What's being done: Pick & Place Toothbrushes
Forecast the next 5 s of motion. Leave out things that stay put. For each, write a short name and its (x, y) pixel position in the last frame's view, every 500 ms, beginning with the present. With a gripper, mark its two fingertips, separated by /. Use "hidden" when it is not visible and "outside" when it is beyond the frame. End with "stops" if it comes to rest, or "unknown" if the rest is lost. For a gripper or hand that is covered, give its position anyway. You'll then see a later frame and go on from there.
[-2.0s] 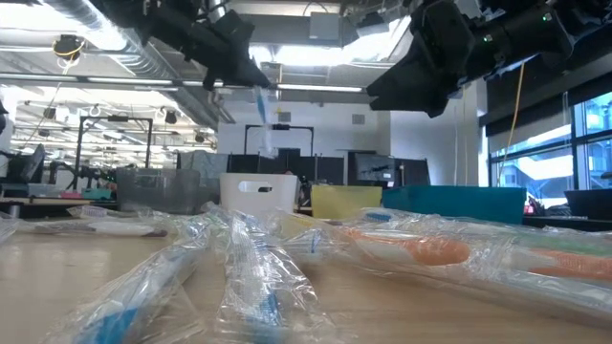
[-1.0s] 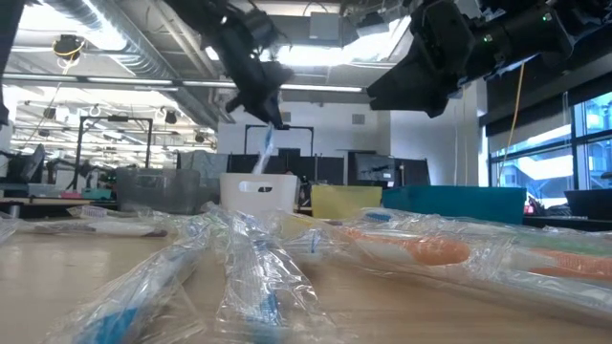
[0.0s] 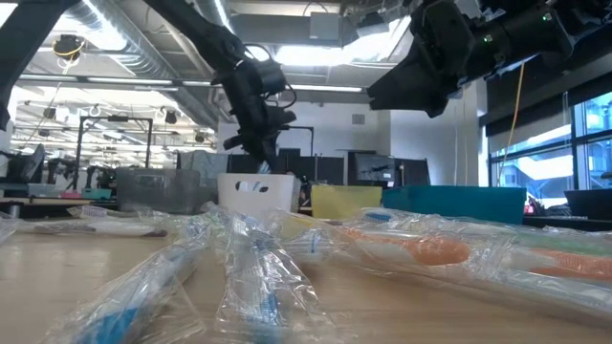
robot's left gripper: (274, 169)/(275, 169) (281, 187)/(283, 186) (279, 189)/(283, 188) (276, 181)/(285, 179) (273, 144)/(279, 142) (274, 139)/(278, 134) (282, 137)/(286, 130) (265, 147)/(267, 139) (212, 178)/(214, 175) (216, 177)/(219, 174) (217, 176)/(220, 174)
robot's right gripper: (368, 95)/(370, 106) (368, 95)/(371, 107) (368, 97)/(371, 108) (368, 97)/(371, 108) (371, 94)/(372, 106) (391, 118)/(387, 125) (398, 116)/(393, 120) (465, 152)/(458, 158) (511, 197)/(498, 198) (521, 236)/(506, 231) (520, 247)/(512, 243)

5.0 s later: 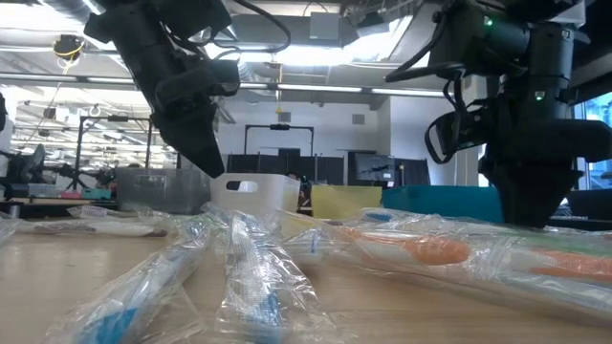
wrapped blue toothbrush: (446, 224) (451, 224) (452, 209) (438, 181) (409, 152) (379, 122) (348, 99) (327, 79) (325, 74) (326, 70) (321, 71)
robot's left gripper: (217, 176)/(220, 174) (217, 176)/(220, 174) (223, 173)/(227, 170) (255, 150)/(259, 146) (282, 123)/(285, 118) (289, 118)/(294, 111) (301, 100)/(310, 85) (325, 95)/(335, 76) (329, 84)/(337, 71) (334, 73)/(335, 72) (329, 80)/(330, 79)
robot's right gripper: (520, 247)/(512, 243) (523, 245)/(522, 244) (529, 221)/(528, 220) (499, 191)/(499, 190) (464, 188)/(464, 188) (404, 161)/(405, 162) (363, 142)/(364, 143) (331, 120)/(332, 121) (330, 114)/(331, 116) (329, 114)/(331, 117) (329, 115)/(337, 128)

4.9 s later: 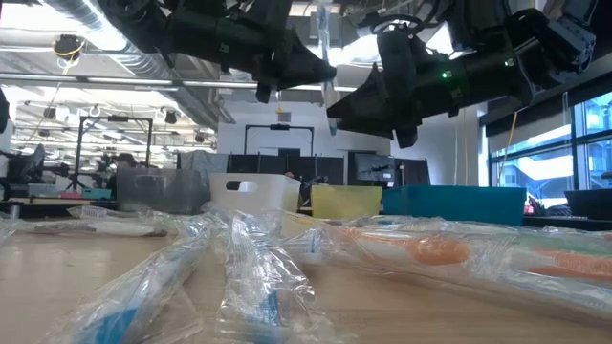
wrapped blue toothbrush: (327, 67) (297, 87) (272, 99) (262, 110) (269, 137) (272, 164) (270, 179) (270, 189) stops
robot's left gripper: (333, 76)/(334, 74) (299, 96)/(299, 95) (273, 108)/(274, 107) (260, 110)/(261, 109) (274, 143)/(275, 143) (270, 169)/(271, 169) (264, 188)/(265, 188) (270, 200)/(273, 199) (269, 200)/(277, 199) (260, 181)/(273, 178) (263, 162)/(272, 159)
robot's right gripper: (327, 114)/(334, 126) (343, 115)/(352, 130) (346, 121)/(353, 133) (346, 122)/(353, 132) (347, 124)/(353, 133) (347, 124)/(353, 133) (347, 125)/(353, 133) (347, 125)/(353, 133) (347, 125)/(353, 134) (349, 129)/(354, 137) (385, 119)/(385, 128)

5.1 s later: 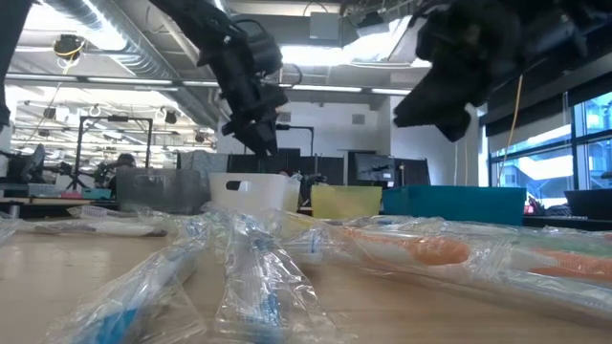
wrapped orange toothbrush: hidden hidden hidden hidden hidden hidden (600, 235) (570, 207) (498, 180) (419, 152) (370, 130)
robot's left gripper: (267, 158)/(276, 155) (278, 152)/(285, 146) (289, 153)/(293, 145) (291, 146)/(292, 135) (292, 145)/(293, 134) (292, 144)/(293, 133) (291, 145)/(293, 133) (282, 155)/(284, 144) (246, 185)/(249, 179) (226, 191)/(226, 186) (224, 189)/(223, 186)
robot's right gripper: (397, 114)/(396, 123) (472, 104)/(471, 108) (560, 142)/(563, 145) outside outside outside outside (600, 217)/(602, 217) (500, 173)/(503, 174) (399, 149)/(401, 150) (351, 117)/(352, 118)

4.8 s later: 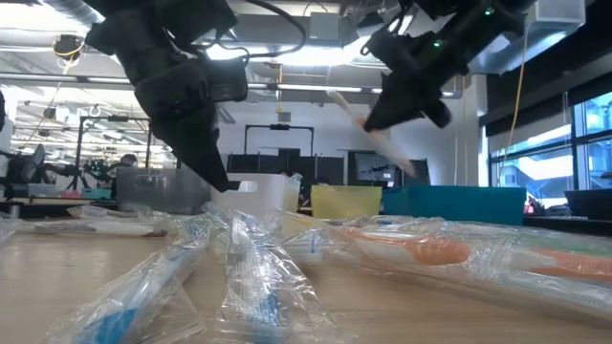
wrapped orange toothbrush: (373, 134) (365, 124) (358, 113) (351, 112) (344, 144) (340, 172) (343, 186) (345, 190) hidden hidden hidden
robot's left gripper: (225, 190)/(224, 186) (223, 188)/(222, 185) (223, 189)/(222, 185) (220, 190)/(219, 187) (220, 190)/(218, 187) (217, 192)/(215, 189) (216, 192)/(214, 189) (158, 204)/(148, 202) (97, 211)/(74, 210) (117, 215)/(96, 219) (103, 232)/(80, 237)
robot's right gripper: (364, 129)/(366, 130) (346, 109)/(347, 110) (348, 105)/(349, 106) (349, 109)/(350, 110) (340, 143)/(341, 144) (338, 174)/(339, 174) (341, 188)/(343, 189) (342, 193)/(345, 193) (336, 190)/(345, 192) (326, 180)/(339, 187) (341, 149)/(349, 154)

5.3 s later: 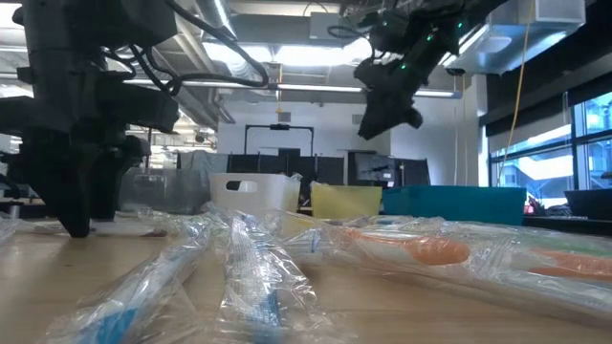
wrapped purple toothbrush: (88, 228) (86, 226) (84, 223) (88, 198) (126, 156) (187, 106) (237, 80) (282, 91) (316, 80) (338, 84) (342, 90)
robot's left gripper: (101, 236)/(79, 242) (91, 239)/(85, 241) (96, 232)/(93, 233) (101, 209)/(97, 210) (146, 153)/(144, 153) (215, 93)/(213, 92) (259, 66)/(258, 65) (300, 82)/(301, 81) (334, 57)/(335, 56) (351, 62)/(352, 60) (354, 70)/(355, 68)
robot's right gripper: (360, 135)/(364, 138) (388, 141)/(390, 142) (426, 153)/(427, 153) (441, 159)/(443, 160) (427, 126)/(429, 129) (424, 103)/(425, 105) (396, 87)/(396, 90) (381, 64)/(380, 67) (367, 54)/(367, 60) (353, 24)/(353, 45) (352, 32)/(351, 38)

